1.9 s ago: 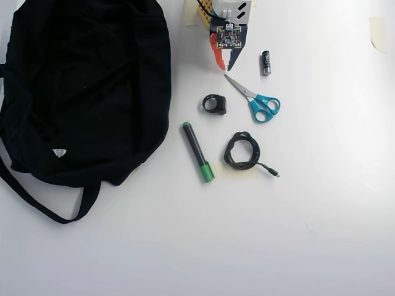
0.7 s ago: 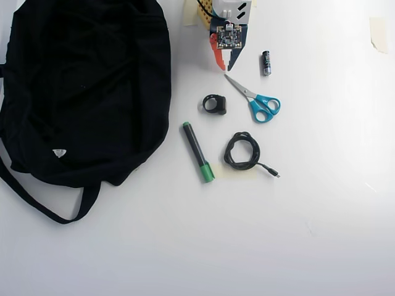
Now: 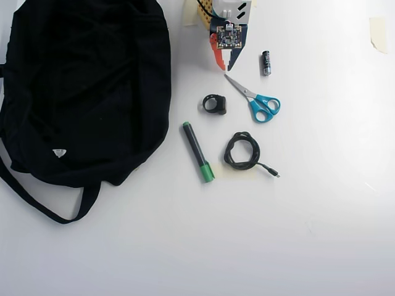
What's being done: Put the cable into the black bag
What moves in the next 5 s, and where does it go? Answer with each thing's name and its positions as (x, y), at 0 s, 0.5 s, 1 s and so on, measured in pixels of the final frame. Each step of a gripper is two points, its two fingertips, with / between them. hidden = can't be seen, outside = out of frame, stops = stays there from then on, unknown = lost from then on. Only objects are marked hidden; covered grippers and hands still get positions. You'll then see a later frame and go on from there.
gripper: (228, 70)/(228, 70) (228, 73)/(228, 73) (230, 86)/(230, 86) (234, 97)/(234, 97) (241, 114)/(241, 114) (247, 144)/(247, 144) (242, 176)/(241, 176) stops

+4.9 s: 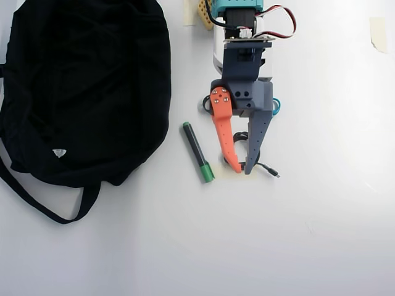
gripper: (242, 177)/(242, 177) (242, 177)/(242, 177) (242, 177)/(242, 177) (240, 177)/(240, 177) (268, 156)/(268, 156) (260, 127)/(260, 127) (258, 121)/(257, 122) (257, 125)/(244, 132) (253, 146)/(236, 153) (248, 152)/(231, 158) (247, 149)/(229, 154)

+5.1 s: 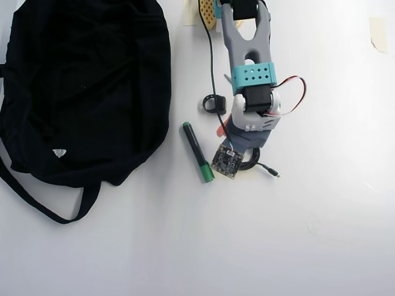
coiled black cable: (245, 153) (245, 153) (245, 153) (245, 153) (247, 154) (249, 156) (253, 155) (271, 152) (258, 120) (231, 87) (177, 77)
gripper: (246, 149)/(229, 154) (242, 152)/(226, 157) (241, 150)/(224, 154) (241, 150)/(224, 155) (239, 151)/(231, 153) (240, 150)/(238, 151) (241, 149)/(239, 150) (253, 148)/(252, 148) (250, 111)/(249, 111) (213, 85)/(211, 85) (146, 54)/(144, 53)

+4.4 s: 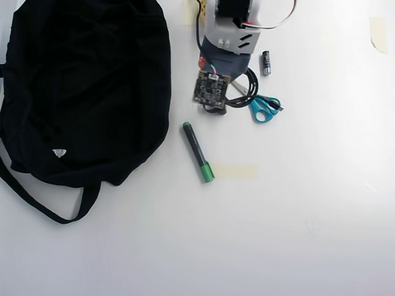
coiled black cable: (241, 89) (188, 79) (134, 69) (91, 61) stops
gripper: (224, 87)/(223, 88) (156, 62)/(155, 62) (88, 37)/(87, 36) (97, 57)/(84, 46) (195, 100)/(195, 100) (222, 97)/(222, 97) (228, 79)/(228, 79) (226, 76)/(226, 76) (226, 70)/(226, 70) stops

